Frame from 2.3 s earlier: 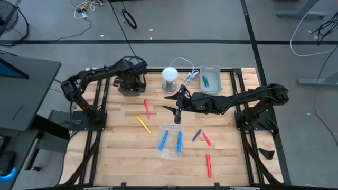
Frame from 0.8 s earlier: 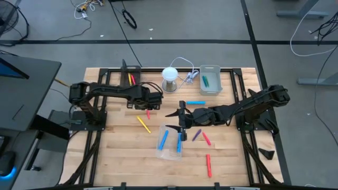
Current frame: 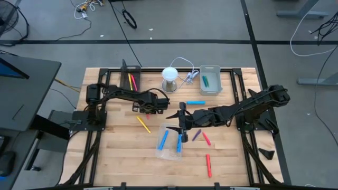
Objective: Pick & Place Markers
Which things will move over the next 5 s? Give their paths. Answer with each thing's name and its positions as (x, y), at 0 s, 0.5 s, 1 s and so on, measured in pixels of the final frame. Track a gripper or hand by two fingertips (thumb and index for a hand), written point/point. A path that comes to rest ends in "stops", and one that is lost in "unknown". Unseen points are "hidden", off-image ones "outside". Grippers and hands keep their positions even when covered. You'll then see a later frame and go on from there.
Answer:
pink marker: (147, 109) (148, 108) (149, 108) (148, 107) (142, 105) (133, 101) (131, 91) (128, 81) (126, 75) (128, 78) (128, 80)
robot's left gripper: (146, 110)/(150, 111) (146, 112)/(151, 113) (149, 114)/(152, 114) (149, 114)/(150, 114) (142, 108)/(143, 108) (132, 104)/(133, 104) (130, 100)/(131, 101) (127, 84)/(128, 84) (124, 78)/(125, 78) (127, 83)/(128, 83) (126, 84)/(130, 84)

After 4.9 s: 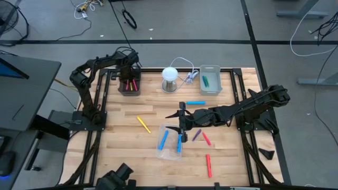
robot's left gripper: (127, 84)/(129, 84) (126, 84)/(131, 84) (127, 82)/(133, 82) (123, 83)/(129, 82) (125, 95)/(131, 96) (131, 112)/(137, 112) (139, 125)/(145, 123) (140, 127)/(146, 125) (140, 124)/(146, 122) (142, 125)/(148, 124) (144, 127)/(150, 125)
robot's right gripper: (166, 127)/(165, 118) (166, 126)/(165, 117) (166, 125)/(165, 117) (165, 125)/(164, 116) (165, 126)/(165, 118) (173, 149)/(171, 140) (182, 166)/(179, 156) (188, 174)/(184, 165) stops

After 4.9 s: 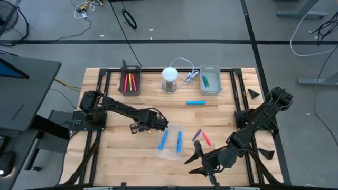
yellow marker: (144, 125) hidden hidden hidden hidden hidden hidden hidden (131, 97) (130, 83) (129, 80)
robot's left gripper: (144, 127)/(149, 126) (143, 129)/(149, 127) (144, 128)/(150, 126) (141, 125)/(147, 122) (140, 126)/(146, 124) (142, 125)/(143, 124) (140, 119)/(141, 118) (136, 114)/(137, 114) (131, 97)/(132, 97) (130, 82)/(131, 82) (124, 73)/(125, 73)
robot's right gripper: (189, 173)/(185, 164) (189, 173)/(185, 164) (189, 173)/(185, 164) (189, 173)/(185, 164) (189, 172)/(185, 163) (189, 172)/(185, 163) (189, 172)/(185, 164) (189, 172)/(185, 164) (188, 171)/(184, 163) (180, 155)/(178, 147) (176, 148)/(175, 139)

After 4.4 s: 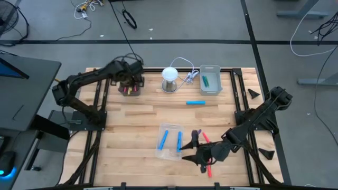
robot's left gripper: (130, 85)/(131, 85) (125, 74)/(126, 74) (126, 72)/(127, 72) (128, 80)/(129, 80) (128, 81)/(130, 81) (129, 79)/(135, 79) (136, 72)/(142, 74) (146, 81)/(149, 87) (147, 91)/(150, 99) (148, 100)/(147, 109) (137, 99)/(137, 107)
robot's right gripper: (182, 158)/(179, 150) (177, 149)/(175, 140) (175, 145)/(174, 137) (175, 145)/(174, 136) (175, 144)/(174, 135) (175, 144)/(174, 135) (174, 142)/(173, 133) (172, 141)/(172, 132) stops

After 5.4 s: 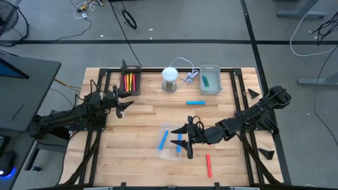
robot's right gripper: (170, 141)/(171, 132) (171, 129)/(174, 122) (181, 133)/(183, 126) (183, 127)/(188, 123) (191, 129)/(198, 128) (195, 126)/(202, 127) (194, 133)/(201, 136) (190, 137)/(196, 140) (191, 135)/(197, 139) (193, 134)/(198, 138) (196, 136)/(197, 136)

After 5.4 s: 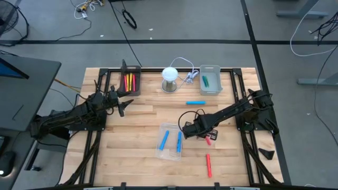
purple marker: (199, 132) (202, 124) (204, 116) (207, 107) (209, 91) (212, 79) (218, 71) (216, 73) (214, 77) (213, 80) (213, 82)
human hand: outside outside outside outside outside outside (242, 189)/(248, 183) (234, 189)/(241, 182) (231, 189)/(238, 183) stops
robot's right gripper: (198, 133)/(199, 133) (199, 131)/(200, 131) (206, 126)/(207, 126) (206, 109)/(207, 109) (206, 92)/(207, 92) (211, 81)/(212, 81) (218, 72)/(219, 72) (216, 74)/(217, 74) (214, 82)/(215, 82) (212, 83)/(214, 83) (212, 83)/(214, 83)

